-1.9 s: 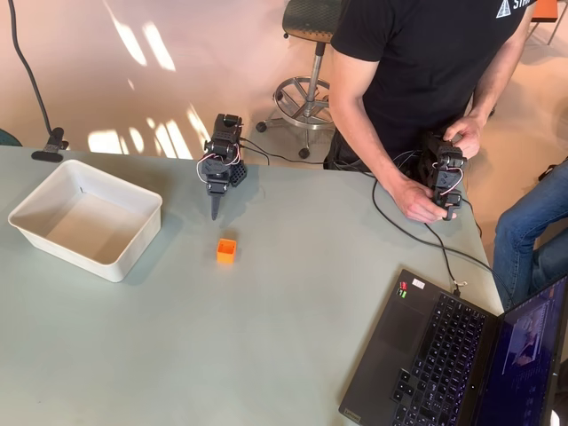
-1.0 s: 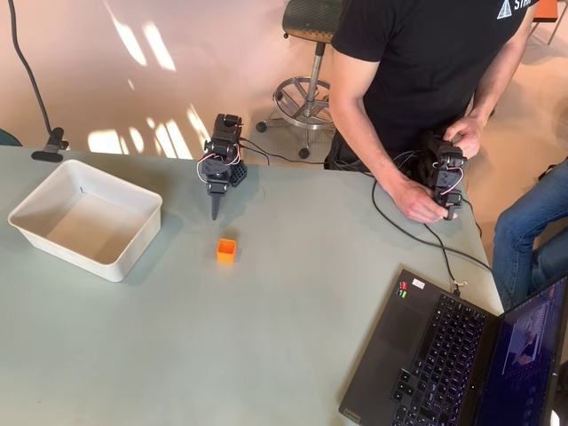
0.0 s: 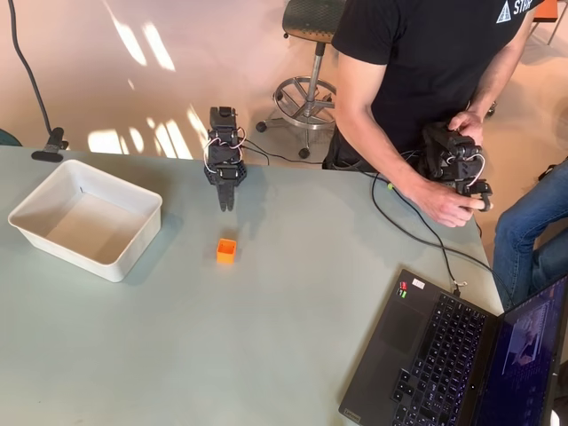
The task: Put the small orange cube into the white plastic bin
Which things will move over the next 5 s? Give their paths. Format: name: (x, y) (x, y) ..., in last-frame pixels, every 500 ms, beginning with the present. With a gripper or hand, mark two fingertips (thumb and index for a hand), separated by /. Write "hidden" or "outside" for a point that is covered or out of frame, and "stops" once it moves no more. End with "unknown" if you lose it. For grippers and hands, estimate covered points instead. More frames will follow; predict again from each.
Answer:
small orange cube: (226, 251) (226, 251) (226, 251) (226, 251) (226, 251) (226, 252) (227, 248) (227, 241) (199, 210) (167, 212) (134, 214)
black robot gripper: (224, 211)/(230, 210) (225, 227)/(228, 226) (228, 237)/(228, 234) (229, 245)/(228, 238) (228, 255)/(228, 243) (229, 260)/(228, 246) (227, 260)/(227, 248) (227, 251)/(227, 240) (197, 220)/(201, 210) (162, 221)/(169, 212) (127, 223)/(137, 214)
hand on the left: (461, 193)/(486, 206) (464, 201)/(487, 223) (467, 208)/(489, 235) (471, 215)/(490, 245) (472, 223)/(488, 255) (470, 227)/(485, 260) (469, 228)/(478, 260) (472, 210)/(481, 243) (449, 181)/(460, 207) (424, 192)/(435, 218) (400, 204)/(410, 229)
hand on the right: (451, 127)/(462, 136) (462, 129)/(469, 140) (472, 133)/(477, 144) (480, 143)/(485, 154) (485, 154)/(490, 164) (487, 160)/(491, 170) (487, 162)/(492, 171) (484, 148)/(488, 159) (470, 125)/(479, 139) (464, 133)/(473, 146) (458, 141)/(466, 153)

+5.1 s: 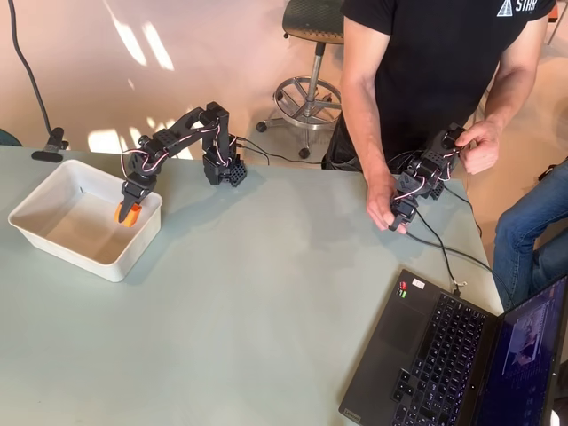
small orange cube: (128, 214) (114, 232) (100, 251) (98, 255) stops
black robot gripper: (120, 223)/(130, 214) (154, 202)/(162, 197) (189, 182)/(193, 179) (209, 177)/(211, 178) (211, 190)/(213, 189) (211, 200)/(213, 199) (211, 208)/(213, 206) stops
hand on the left: (395, 206)/(405, 231) (426, 184)/(440, 204) (457, 162)/(476, 177) (460, 163)/(481, 176) (450, 174)/(470, 189) (443, 179)/(464, 197) (439, 184)/(459, 202) (439, 185)/(455, 203) (422, 168)/(433, 184) (399, 146)/(406, 161) (379, 148)/(380, 161)
hand on the right: (457, 143)/(465, 154) (460, 134)/(472, 147) (463, 124)/(478, 140) (458, 120)/(476, 135) (450, 119)/(469, 134) (447, 123)/(465, 138) (444, 128)/(461, 143) (447, 135)/(463, 151) (437, 135)/(450, 144) (423, 133)/(435, 133) (431, 134)/(442, 136)

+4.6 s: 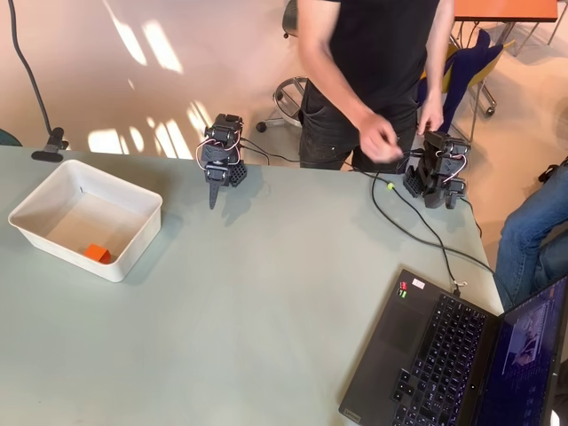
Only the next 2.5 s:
hand on the left: (395, 142)/(400, 156) (375, 150)/(375, 163) (355, 157)/(349, 169) (350, 159)/(344, 170) stops
hand on the right: (420, 132)/(431, 131) (434, 134)/(445, 137) (447, 136)/(458, 143) stops

